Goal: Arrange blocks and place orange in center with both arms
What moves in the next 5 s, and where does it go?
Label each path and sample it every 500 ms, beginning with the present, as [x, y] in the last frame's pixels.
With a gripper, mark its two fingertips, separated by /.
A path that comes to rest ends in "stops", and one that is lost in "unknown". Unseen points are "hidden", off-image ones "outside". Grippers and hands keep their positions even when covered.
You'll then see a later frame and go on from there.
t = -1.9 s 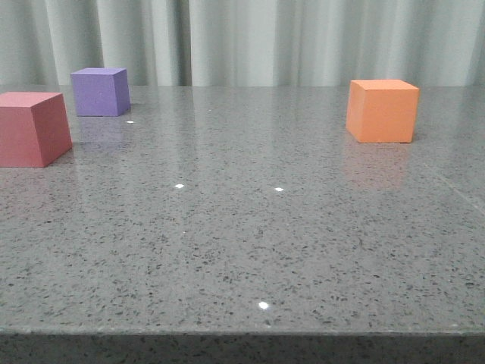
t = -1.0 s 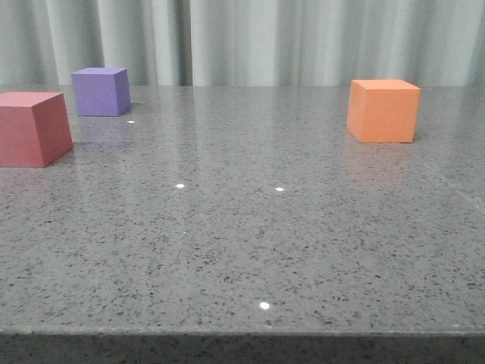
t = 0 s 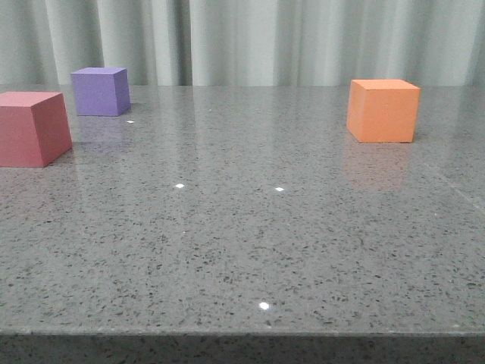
orange block: [383, 110] [383, 110] [383, 110] [386, 108] [316, 67] [233, 83] [200, 105] stops
right gripper: outside [432, 22]/[483, 32] [371, 58]/[438, 65] [358, 101]/[422, 97] [286, 67]/[346, 64] [205, 85]/[261, 86] [174, 107]/[227, 111] [165, 71]/[234, 77] outside [406, 17]/[483, 20] outside

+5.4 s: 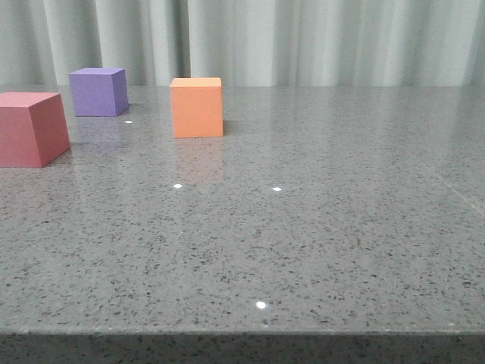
left gripper: outside outside outside outside outside outside outside outside [158, 36]/[238, 33] [158, 74]/[232, 77] [171, 95]/[227, 101]

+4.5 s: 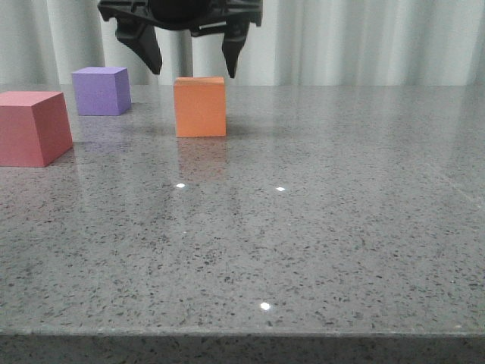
orange block: [199, 107] [199, 107] [137, 59] [61, 24] [50, 67] [64, 103] [69, 106] stops
left gripper: [158, 74]/[232, 77] [171, 95]/[227, 101] [109, 50]/[164, 56] [25, 9]/[89, 20] [15, 56]/[75, 67] [32, 92]/[87, 102] [32, 83]/[103, 89] outside outside outside outside

